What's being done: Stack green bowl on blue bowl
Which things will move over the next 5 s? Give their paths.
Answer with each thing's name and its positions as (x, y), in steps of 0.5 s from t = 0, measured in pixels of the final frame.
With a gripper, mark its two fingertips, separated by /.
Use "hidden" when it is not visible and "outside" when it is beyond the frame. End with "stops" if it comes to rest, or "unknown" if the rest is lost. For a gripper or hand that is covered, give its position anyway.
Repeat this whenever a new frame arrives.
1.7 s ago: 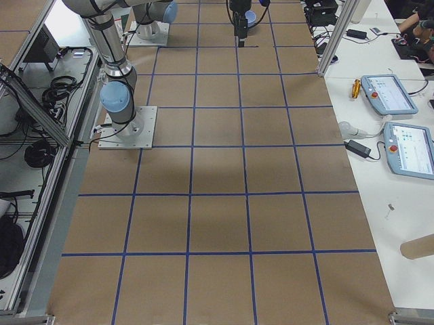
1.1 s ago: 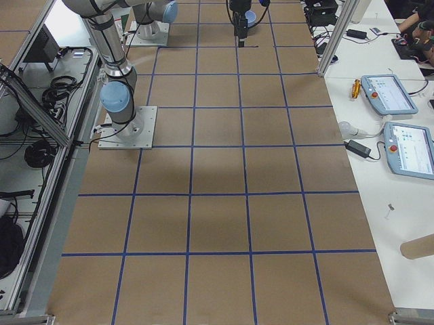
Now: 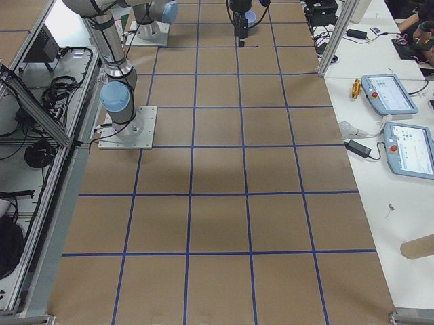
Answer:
robot's left gripper: outside outside outside outside outside outside outside outside outside (235, 1)/(234, 1) (233, 7)/(232, 7)

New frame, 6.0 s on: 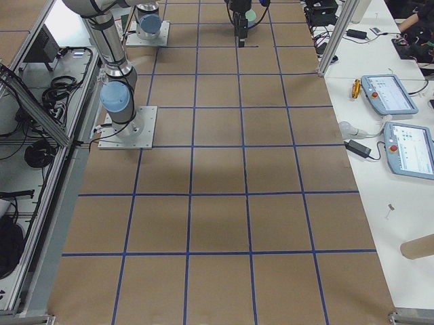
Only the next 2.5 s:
robot's left gripper: (235, 10)/(227, 10) (239, 1)/(226, 3) outside outside outside outside

